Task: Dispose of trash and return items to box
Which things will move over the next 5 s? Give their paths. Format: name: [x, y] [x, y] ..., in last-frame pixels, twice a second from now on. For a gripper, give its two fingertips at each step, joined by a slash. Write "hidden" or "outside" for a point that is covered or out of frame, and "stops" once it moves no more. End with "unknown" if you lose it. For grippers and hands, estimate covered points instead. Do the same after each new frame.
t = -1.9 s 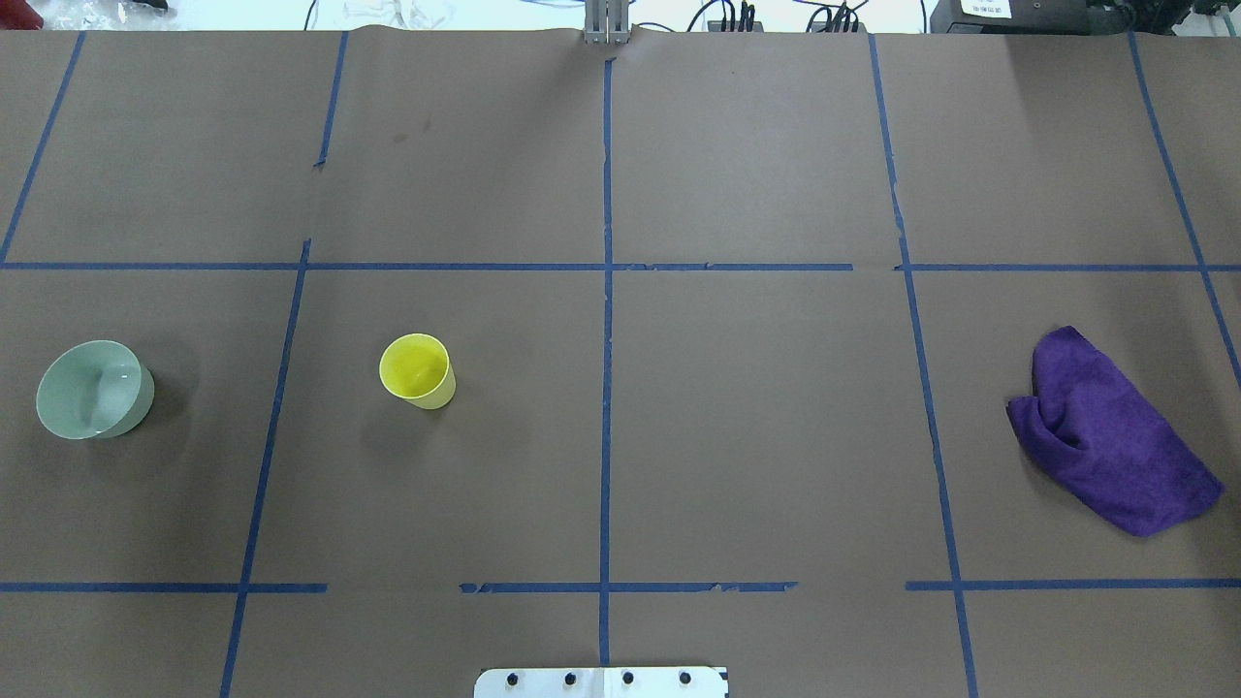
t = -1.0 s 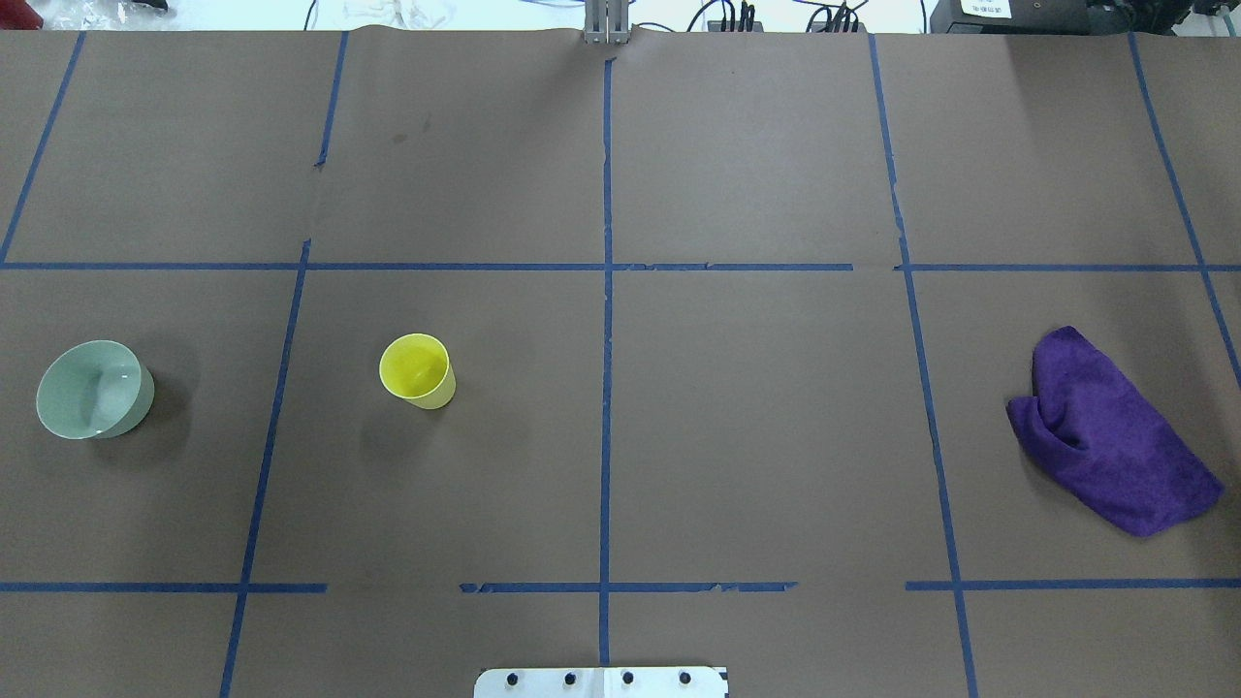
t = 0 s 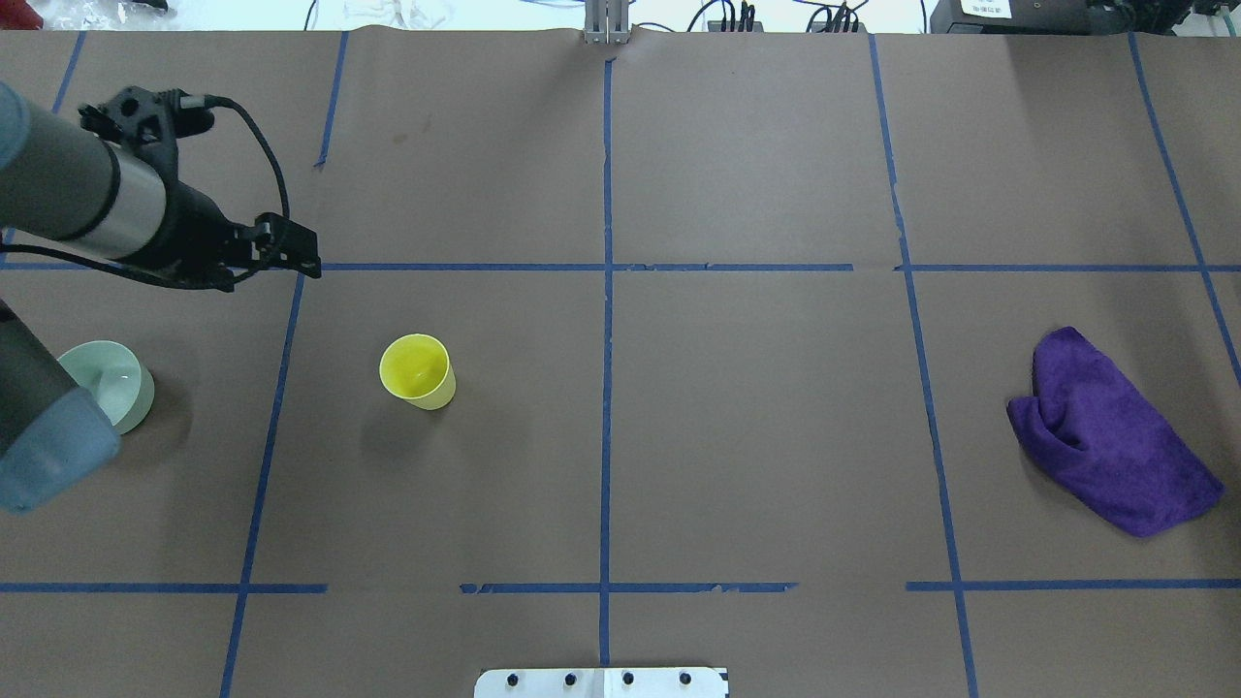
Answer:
yellow cup: [417, 370] [417, 370] [417, 370] [417, 370] [419, 362] [375, 295] [299, 221] [155, 151] hidden hidden hidden
robot's left gripper: [234, 280]/[313, 268] [317, 354]/[392, 341] [339, 381]/[409, 371] [360, 387]/[412, 380] [401, 378]/[404, 377] [355, 305]/[357, 304] [272, 236]/[275, 235] [133, 153]/[136, 153] outside outside outside
robot's right gripper: outside outside outside outside outside outside [1221, 267]/outside [1149, 346]/[1221, 350] [1074, 414]/[1147, 409] [1044, 445]/[1114, 435] [1050, 451]/[1075, 447]

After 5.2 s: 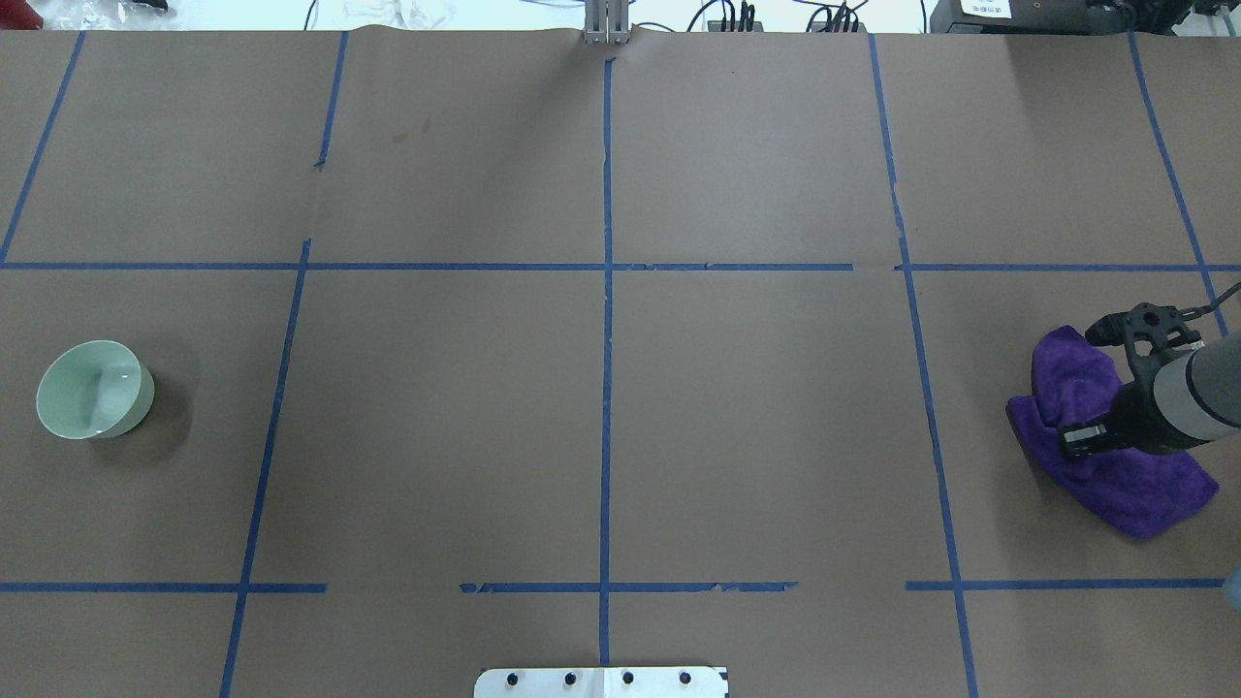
purple cloth: [1107, 438] [1132, 395] [1156, 351] [1192, 316] [1209, 272] [1230, 215] [1235, 213] hidden hidden hidden hidden
robot's right gripper: [1063, 441]/[1066, 441] [1104, 381]/[1108, 381] [1167, 330]/[1171, 330] outside outside outside outside outside outside outside outside

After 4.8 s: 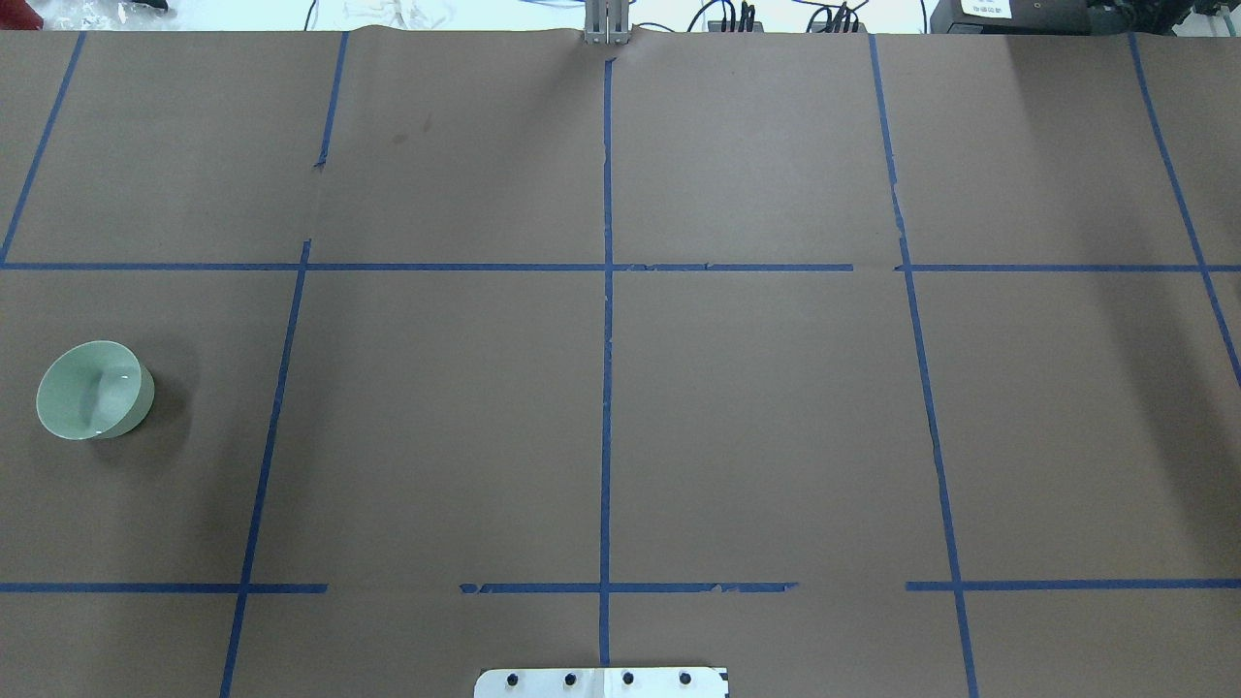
pale green bowl: [95, 390] [95, 390] [95, 390] [95, 390] [95, 390] [104, 384] [84, 393] [51, 370] [12, 316] hidden hidden
robot's left gripper: outside outside outside/[46, 339] [23, 369]/[81, 376] [52, 380]/[74, 383] [70, 381]/[72, 381] [55, 394]/[56, 394] [23, 376]/[24, 376] outside outside outside

